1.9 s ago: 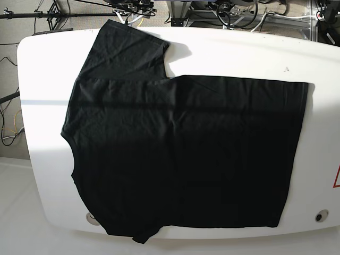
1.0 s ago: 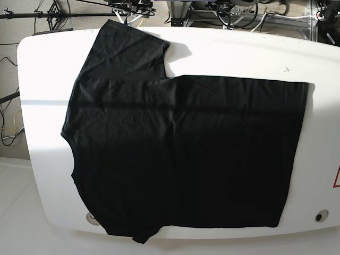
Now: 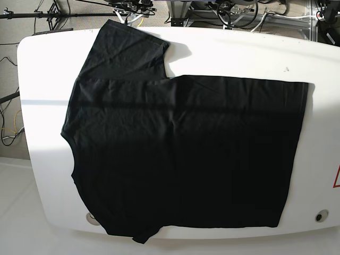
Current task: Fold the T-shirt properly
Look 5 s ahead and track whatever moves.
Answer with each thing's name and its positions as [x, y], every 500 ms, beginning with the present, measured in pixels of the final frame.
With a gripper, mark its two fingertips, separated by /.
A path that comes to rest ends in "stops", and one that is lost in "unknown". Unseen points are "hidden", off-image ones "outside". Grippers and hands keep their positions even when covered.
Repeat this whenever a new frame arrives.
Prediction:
robot's right gripper: [142, 13]/[128, 10] [143, 13]/[128, 10] [142, 13]/[128, 10] [139, 12]/[131, 10] [143, 12]/[128, 10] [143, 13]/[130, 11] [141, 12]/[133, 10] [143, 11]/[131, 9] [140, 5]/[126, 3] [137, 8]/[131, 7] [135, 9]/[132, 9]

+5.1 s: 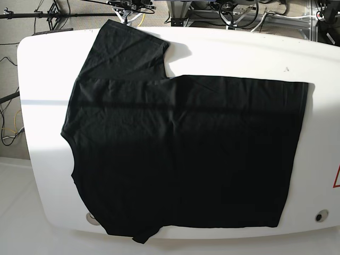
robot's left gripper: [230, 12]/[229, 12] [231, 11]/[231, 11] [247, 9]/[247, 9] [247, 13]/[246, 13] [249, 10]/[248, 10] [254, 7]/[253, 7] [255, 14]/[255, 14] [269, 29]/[262, 28] [288, 37]/[279, 36] [287, 52]/[274, 52] [288, 69]/[269, 68]
robot's right gripper: [135, 10]/[134, 9] [141, 17]/[138, 16] [127, 3]/[123, 1] [126, 7]/[123, 7] [117, 2]/[115, 2] [104, 0]/outside [103, 5]/[100, 5] [93, 18]/[88, 18] [90, 28]/[84, 28] [93, 48]/[81, 47] [105, 54]/[93, 51]

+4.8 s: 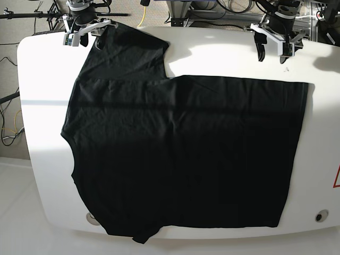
robot's left gripper: [282, 61]/[264, 60] [298, 70]/[281, 69] [301, 75]/[284, 74] [300, 78]/[283, 78] [301, 79]/[284, 78] [301, 79]/[284, 79] [308, 84]/[291, 85] [308, 86]/[292, 88] [317, 88]/[303, 90] [332, 80]/[319, 85] [333, 84]/[322, 89]
robot's right gripper: [99, 48]/[86, 46] [112, 48]/[101, 45] [116, 47]/[105, 45] [106, 55]/[95, 52] [109, 58]/[98, 55] [108, 60]/[97, 58] [106, 60]/[101, 59] [104, 59]/[104, 59] [108, 58]/[107, 58] [110, 57]/[110, 57] [111, 57]/[110, 57]

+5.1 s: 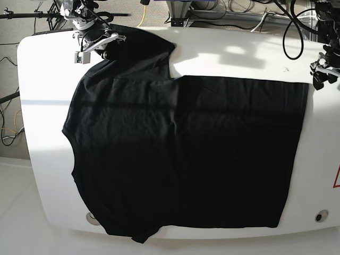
robot's left gripper: [332, 84]/[320, 89] [324, 88]/[312, 92] [311, 89]/[298, 92] [307, 90]/[295, 92] [306, 90]/[294, 92] [297, 90]/[296, 90] [299, 91]/[299, 91] [301, 90]/[301, 90] [306, 82]/[306, 82] [310, 84]/[309, 84] [315, 85]/[314, 85]
robot's right gripper: [111, 57]/[110, 57] [111, 57]/[111, 57] [112, 57]/[112, 57] [113, 57]/[112, 57] [114, 57]/[113, 57] [114, 57]/[113, 57] [113, 58]/[113, 57] [106, 56]/[105, 56] [98, 52]/[97, 52] [109, 52]/[108, 52] [100, 58]/[99, 58]

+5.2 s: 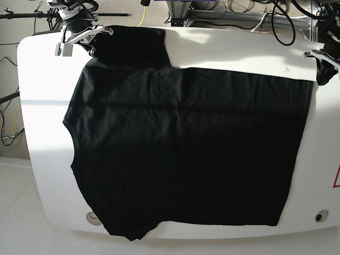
black T-shirt: [177, 137] [177, 137] [177, 137] [177, 137] [177, 137] [177, 137] [177, 137] [177, 137] [177, 137] [180, 134] [187, 127]
robot's left gripper: [321, 85]/[321, 85] [332, 90]/[319, 88] [332, 99]/[319, 98] [327, 92]/[316, 94] [319, 96]/[308, 97] [309, 97]/[297, 97] [303, 98]/[292, 98] [302, 98]/[292, 98] [297, 97]/[296, 96] [299, 86]/[298, 86] [306, 78]/[306, 78]

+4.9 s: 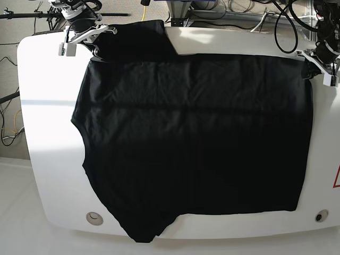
black T-shirt: [186, 127] [188, 125] [189, 128] [190, 134] [190, 140] [190, 150] [190, 156] [190, 157] stops
robot's left gripper: [306, 79]/[305, 79] [308, 73]/[307, 73] [308, 76]/[308, 76] [313, 96]/[313, 95] [317, 102]/[316, 102] [321, 120]/[320, 120] [322, 127]/[321, 127] [307, 131]/[306, 131] [305, 136]/[305, 136] [301, 136]/[300, 136] [303, 143]/[302, 143]
robot's right gripper: [105, 57]/[104, 57] [105, 54]/[104, 54] [104, 67]/[103, 67] [102, 88]/[101, 88] [101, 93]/[101, 93] [100, 122]/[100, 122] [100, 128]/[99, 128] [101, 128]/[100, 128] [98, 139]/[98, 139] [99, 147]/[99, 147] [101, 148]/[101, 148]

